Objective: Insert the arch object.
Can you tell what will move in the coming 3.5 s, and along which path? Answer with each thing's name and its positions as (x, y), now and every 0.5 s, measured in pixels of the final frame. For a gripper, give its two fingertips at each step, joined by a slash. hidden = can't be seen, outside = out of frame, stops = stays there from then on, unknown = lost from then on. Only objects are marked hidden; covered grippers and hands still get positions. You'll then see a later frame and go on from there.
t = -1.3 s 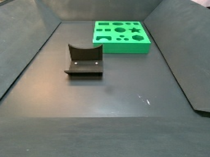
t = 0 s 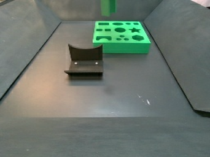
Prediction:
green arch block: (109, 6) (109, 7) (110, 9) (110, 12) (106, 19) (103, 25) (103, 28) (101, 33)
robot gripper: outside outside outside (105, 10)/(105, 8) (101, 19)/(102, 16) (98, 26)/(99, 23) (99, 28)/(99, 25) (96, 36)/(97, 33)

